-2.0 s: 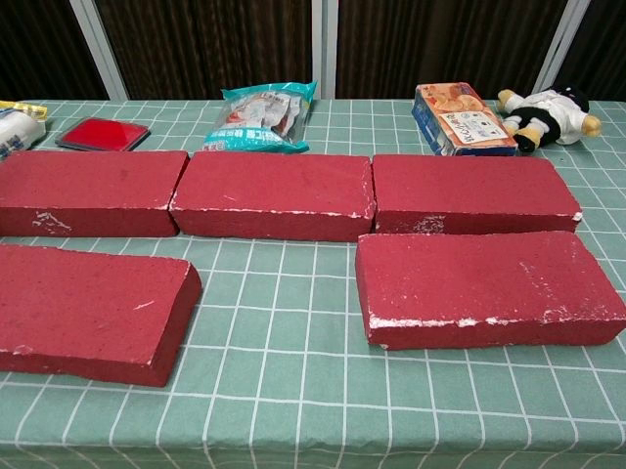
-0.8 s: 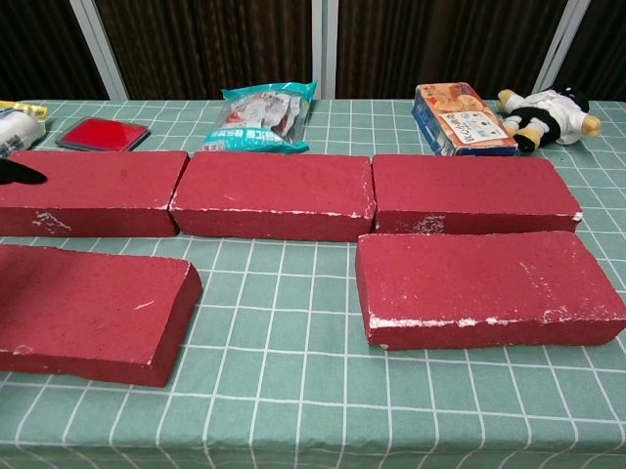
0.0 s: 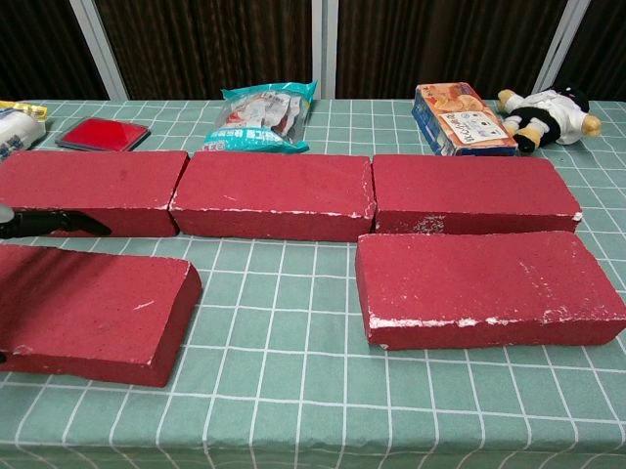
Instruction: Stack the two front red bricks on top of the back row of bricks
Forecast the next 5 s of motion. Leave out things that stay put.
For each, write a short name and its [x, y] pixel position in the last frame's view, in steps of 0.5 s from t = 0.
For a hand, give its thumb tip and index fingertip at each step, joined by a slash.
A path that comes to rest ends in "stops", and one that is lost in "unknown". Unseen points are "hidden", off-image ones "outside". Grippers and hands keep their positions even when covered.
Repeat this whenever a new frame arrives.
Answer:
red foam brick: [59, 312] [59, 312] [65, 306] [64, 305] [70, 283] [105, 178] [143, 143] [163, 158] [163, 159] stops
left robot hand: [5, 359]/[110, 233] [36, 367]/[135, 245] [57, 359]/[143, 243] [54, 365]/[143, 245] [64, 341]/[145, 222] [97, 227]/[169, 120] [158, 176]/[207, 98] [176, 191]/[230, 115] [175, 190]/[229, 117] [173, 192]/[226, 120] [171, 192]/[224, 120]

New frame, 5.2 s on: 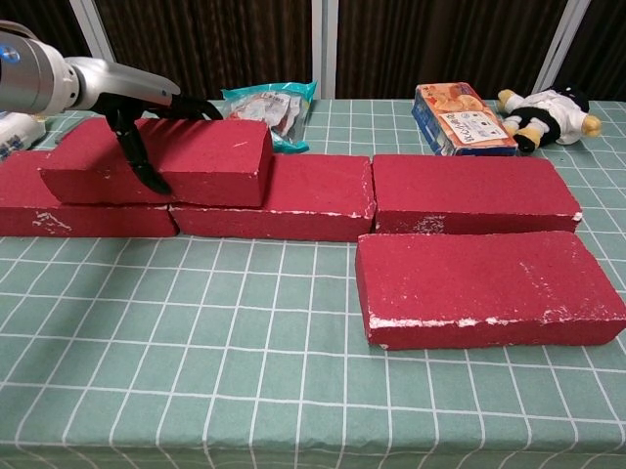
left robot hand: [170, 191]/[223, 120] [172, 196]/[223, 123] [171, 199]/[223, 125] [167, 192]/[219, 116] [98, 201]/[139, 115] [0, 230]/[23, 133] outside outside outside outside outside
right robot hand: outside outside outside outside outside outside [621, 345]/[507, 222] [565, 337]/[479, 218] [546, 347]/[464, 231] [539, 348]/[461, 231] [532, 347]/[457, 230]

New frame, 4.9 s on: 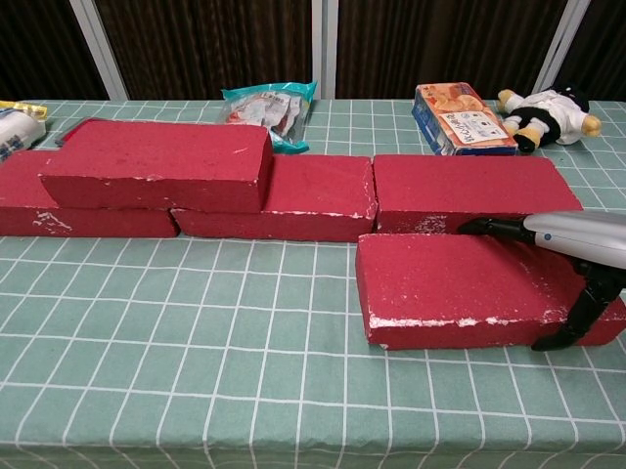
red foam brick with chipped white edge: [485, 289] [486, 297] [468, 211] [424, 115] [391, 155] [381, 158] [372, 162] [369, 164] stops
right robot hand: [533, 347]/[458, 231] [529, 349]/[455, 230] [517, 273]/[447, 144] [462, 163]/[409, 57] [427, 193]/[373, 102] [417, 194]/[365, 106] [407, 196]/[357, 110] [404, 199]/[355, 113] [402, 200]/[353, 115] [402, 204]/[353, 120] [404, 206]/[354, 123]

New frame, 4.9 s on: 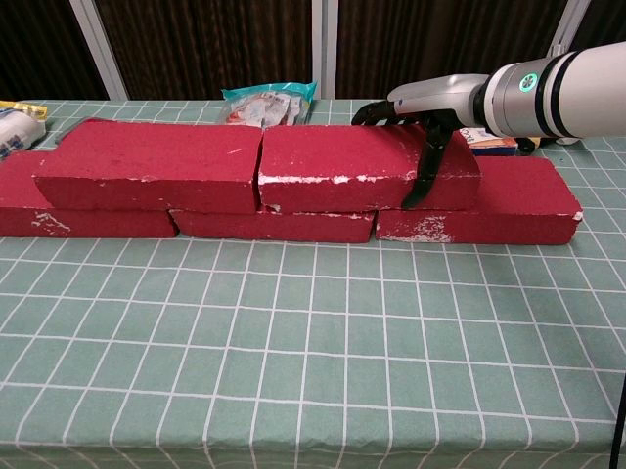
right robot hand: [403, 206]/[353, 124] [409, 203]/[360, 119] [413, 202]/[363, 117] [413, 202]/[366, 116] [413, 202]/[364, 115] [415, 201]/[365, 114] [418, 197]/[370, 108] [417, 202]/[366, 111] [410, 207]/[360, 118] stops

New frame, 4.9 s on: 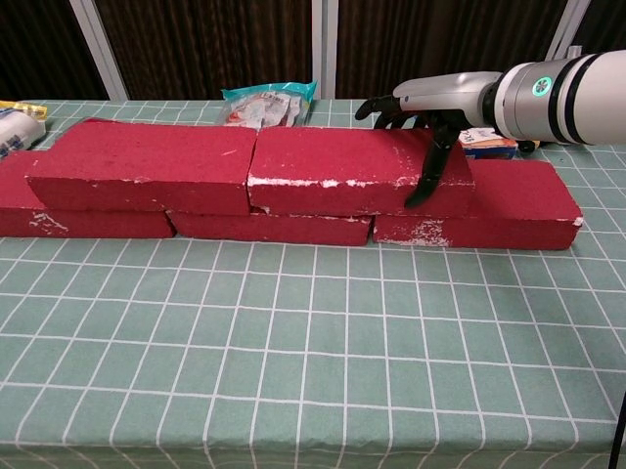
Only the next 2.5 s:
right robot hand: [406, 205]/[356, 118] [407, 209]/[355, 123] [421, 182]/[374, 83] outside outside outside

